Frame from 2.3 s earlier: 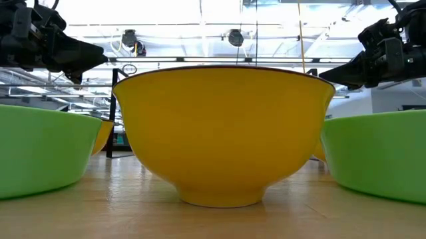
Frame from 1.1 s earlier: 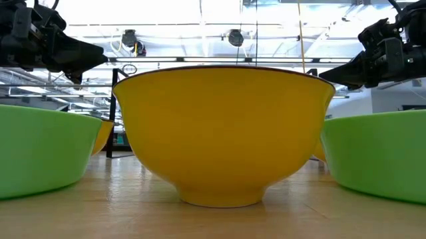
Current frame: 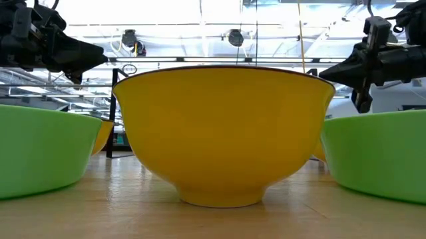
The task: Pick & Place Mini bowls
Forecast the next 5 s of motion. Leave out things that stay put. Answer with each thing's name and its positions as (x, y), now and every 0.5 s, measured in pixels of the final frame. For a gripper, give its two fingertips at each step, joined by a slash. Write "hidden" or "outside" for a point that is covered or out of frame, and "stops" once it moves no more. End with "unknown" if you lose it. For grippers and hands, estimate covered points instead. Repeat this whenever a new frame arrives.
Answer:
yellow bowl with patterned interior: (349, 143) (349, 143) (349, 143) (349, 143) (349, 143) (349, 143) (349, 143) (352, 140) (357, 139) (330, 71) hidden
green bowl: (381, 156) (381, 156) (381, 156) (381, 156) (381, 156) (381, 156) (381, 156) (386, 156) (395, 157) stops
robot's right gripper: (328, 85)/(328, 85) (342, 12)/(342, 12) (360, 6)/(360, 6) (342, 1)/(340, 4) outside/(309, 14) (370, 81)/(367, 88) (373, 132)/(379, 134) (384, 132)/(388, 135) (387, 131)/(387, 131) (345, 79)/(345, 79) outside

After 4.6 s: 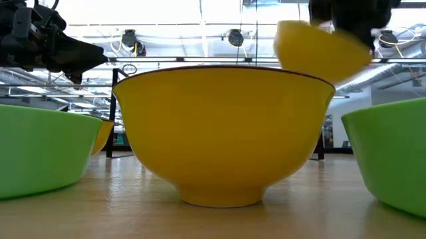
yellow bowl with patterned interior: (323, 54) hidden (225, 9) (241, 30) (260, 55) (269, 67) (275, 74) stops
robot's right gripper: (331, 58)/(331, 58) outside outside (265, 44)/(265, 44) (275, 60)/(275, 60) (287, 76)/(287, 76) (287, 80)/(291, 83) (282, 65)/(288, 71) (293, 19)/(297, 27) outside outside

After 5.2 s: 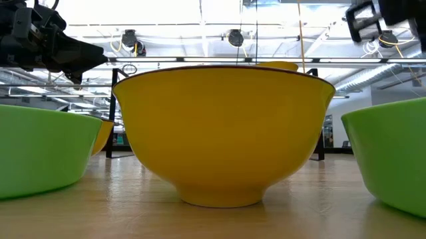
yellow bowl with patterned interior: (68, 142) (68, 142) (68, 142) (68, 142) (68, 142) (68, 142) (67, 142) (66, 142) (65, 142) (72, 142) (79, 142)
robot's left gripper: (109, 57)/(103, 50) (109, 57)/(103, 50) (109, 55)/(103, 48) (95, 1)/outside (45, 89)/(44, 71) (29, 102)/(32, 88) (27, 106)/(33, 94) (16, 122)/(25, 116) outside/(4, 142) (4, 147)/(24, 145) (9, 146)/(25, 144)

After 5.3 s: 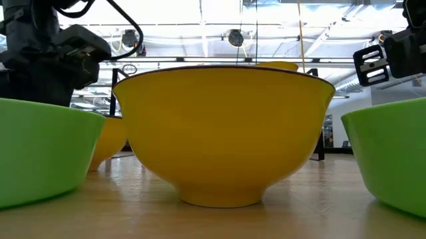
yellow bowl with patterned interior: (84, 142) (83, 142) (83, 142) (83, 142) (90, 143) (122, 82) (190, 31) (230, 1) (229, 2) stops
robot's left gripper: (41, 139)/(58, 131) (44, 141)/(58, 135) (45, 141)/(57, 135) (50, 140)/(56, 136) (62, 135)/(62, 134) (115, 71)/(115, 70) outside outside outside outside outside
robot's right gripper: outside outside outside outside outside outside/(423, 33) outside/(423, 34) (370, 14)/(350, 27) (272, 16)/(274, 16) outside outside/(252, 2)

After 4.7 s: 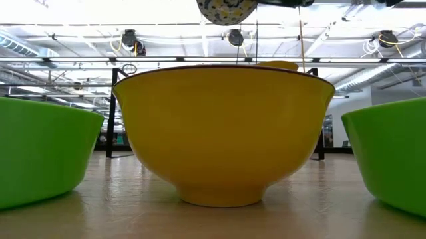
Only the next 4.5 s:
yellow bowl with patterned interior: (227, 3) (229, 4) (239, 3) (244, 4) hidden hidden (238, 7) (239, 17) hidden hidden
robot's right gripper: outside outside/(251, 1) outside outside outside outside outside (249, 34)/(249, 34) outside outside

